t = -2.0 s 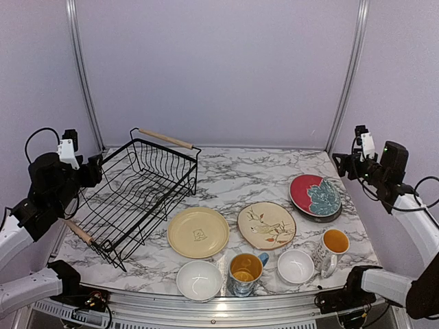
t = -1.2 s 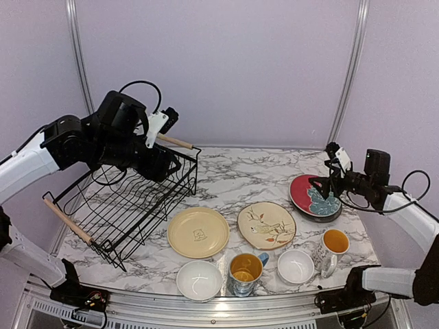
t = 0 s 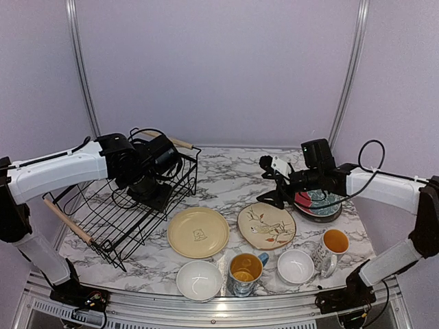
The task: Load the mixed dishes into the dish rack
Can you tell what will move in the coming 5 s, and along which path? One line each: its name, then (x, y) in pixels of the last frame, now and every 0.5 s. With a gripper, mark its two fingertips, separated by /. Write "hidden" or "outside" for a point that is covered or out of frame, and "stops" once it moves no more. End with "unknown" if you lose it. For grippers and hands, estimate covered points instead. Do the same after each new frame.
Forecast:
black wire dish rack: (132, 195) (132, 195) (134, 196) (140, 196) (157, 187) (174, 180) (186, 180) (189, 180) (189, 180) (191, 182) (197, 185)
yellow plate: (198, 232) (198, 232) (199, 232) (210, 225) (233, 202) (257, 184) (260, 182) stops
robot's left gripper: (152, 199)/(166, 206) (153, 209)/(165, 212) (156, 210)/(164, 212) (177, 202)/(177, 202) (201, 185)/(202, 185) (220, 178)/(221, 178) (234, 177)/(241, 174) (175, 136)/(193, 130) (122, 176)/(139, 172) (130, 188)/(145, 184) (144, 195)/(158, 192)
robot's right gripper: (258, 199)/(263, 177) (224, 201)/(228, 188) (215, 213)/(218, 205) (219, 206)/(220, 203) (252, 184)/(253, 183) (274, 171)/(275, 170) (277, 167)/(283, 163) (280, 142)/(288, 137) (272, 169)/(277, 164) (249, 187)/(253, 181) (245, 189)/(249, 182)

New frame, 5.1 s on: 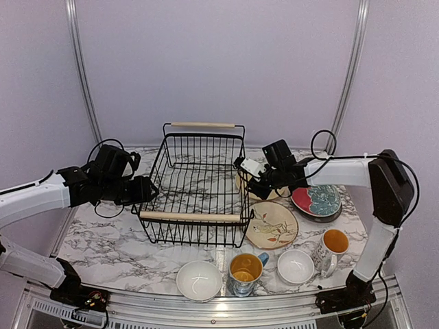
black wire dish rack: (198, 185) (193, 184) (185, 184) stops
robot's left gripper: (145, 196)/(159, 193) (136, 189)/(153, 185) (128, 163)/(145, 159) (169, 149)/(184, 151) (228, 175)/(244, 180) (249, 185)/(264, 190) (255, 183)/(270, 188) (254, 183)/(270, 188) (254, 183)/(270, 188) (256, 183)/(272, 190) (282, 187)/(296, 201)
robot's right gripper: (246, 189)/(250, 183) (240, 183)/(245, 176) (249, 168)/(256, 161) (327, 157)/(336, 153) (341, 182)/(349, 180) (336, 190)/(342, 190) (337, 194)/(343, 195) (336, 198)/(341, 199) (332, 199)/(336, 200) (330, 197)/(331, 197) (332, 188)/(332, 189)

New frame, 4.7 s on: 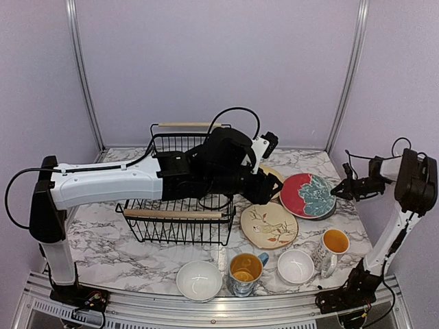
red and teal floral plate: (307, 196) (308, 197) (307, 199) (303, 198) (297, 198) (298, 200) (302, 203) (276, 170) (249, 135) (215, 124) (197, 147)
robot's left gripper: (265, 178)/(281, 188) (288, 198)/(300, 213) (292, 207)/(301, 222) (293, 216)/(301, 234) (294, 218)/(296, 227) (300, 221)/(300, 222) (304, 221)/(305, 223) (316, 199)/(317, 202) (262, 124)/(264, 125) (212, 116)/(214, 116) (191, 140)/(193, 139)
robot's right gripper: (331, 192)/(332, 193) (331, 190)/(331, 190) (329, 192)/(329, 193) (327, 195)/(327, 196) (323, 191)/(323, 192) (324, 187)/(325, 191) (333, 170)/(334, 178) (342, 159)/(346, 164) (339, 168)/(345, 172) (336, 179)/(343, 181) (334, 182)/(340, 182)

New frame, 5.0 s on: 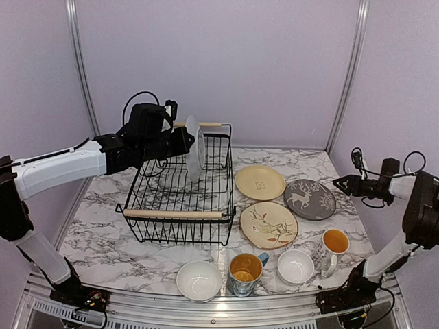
black wire dish rack: (184, 184) (184, 184) (184, 185) (185, 183) (187, 178) (188, 175) (188, 175) (188, 175) (188, 175) (182, 175) (172, 179)
red and teal floral plate: (195, 149) (210, 159) (217, 160) (221, 159) (225, 158) (228, 157) (228, 156) (227, 157) (227, 159) (222, 159) (215, 163)
robot's left gripper: (192, 139)/(194, 139) (207, 149)/(208, 148) (213, 151)/(214, 150) (217, 150)/(218, 150) (222, 149)/(224, 149) (226, 147)/(230, 148) (224, 139)/(232, 140) (223, 141)/(229, 142) (224, 148)/(228, 148) (223, 153)/(225, 153) (211, 158)/(212, 158)
robot's right gripper: (334, 182)/(339, 183) (328, 185)/(334, 184) (327, 185)/(333, 185) (327, 186)/(332, 186) (326, 187)/(332, 187) (325, 188)/(330, 188) (324, 188)/(329, 188) (301, 171)/(307, 168) (257, 150)/(264, 148) (240, 156)/(247, 153) (224, 158)/(232, 153)

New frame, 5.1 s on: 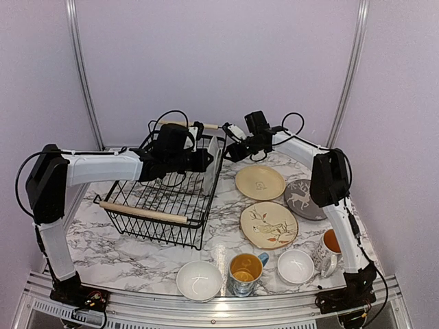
black wire dish rack: (168, 182) (169, 184) (168, 182) (168, 180) (170, 178) (172, 177) (173, 176) (175, 175) (176, 174) stops
red and teal floral plate: (212, 165) (214, 168) (210, 168) (209, 165) (212, 162) (215, 158) (215, 159) (214, 161) (213, 164) (211, 158) (207, 152)
robot's left gripper: (212, 160)/(213, 160) (213, 162)/(214, 162) (208, 159)/(209, 159) (202, 153)/(204, 153) (206, 145)/(207, 145) (208, 148)/(209, 148) (211, 154)/(212, 154) (211, 153)/(213, 153) (208, 151)/(212, 152) (211, 153)/(212, 153) (207, 139)/(208, 139)
robot's right gripper: (224, 157)/(232, 153) (227, 154)/(235, 149) (244, 154)/(251, 146) (244, 167)/(251, 160) (244, 172)/(251, 165) stops

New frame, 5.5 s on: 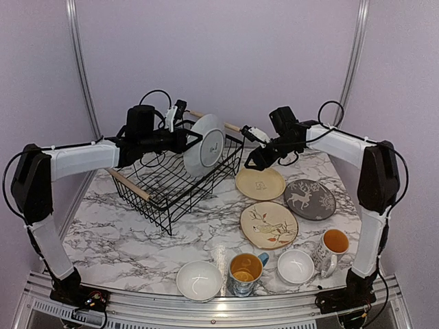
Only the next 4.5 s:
black wire dish rack: (176, 169) (176, 169) (176, 169) (178, 169) (178, 169) (177, 169) (177, 169) (177, 169) (178, 171) (178, 179)
red and teal floral plate: (204, 145) (197, 134) (205, 150) (211, 156) (212, 159) (212, 160) (212, 160) (212, 160) (213, 161) (213, 164)
robot's left gripper: (200, 136)/(201, 136) (193, 126)/(194, 126) (202, 149)/(202, 149) (208, 147)/(209, 147) (201, 137)/(208, 139) (183, 120)/(197, 122) (119, 138)/(135, 135) (103, 151)/(118, 149) (107, 161)/(119, 160) (116, 177)/(129, 177)
robot's right gripper: (246, 166)/(255, 159) (249, 173)/(258, 166) (252, 174)/(260, 167) (252, 175)/(260, 168) (252, 175)/(260, 168) (252, 174)/(260, 167) (252, 174)/(260, 167) (244, 166)/(253, 159) (240, 163)/(249, 157) (236, 170)/(244, 163)

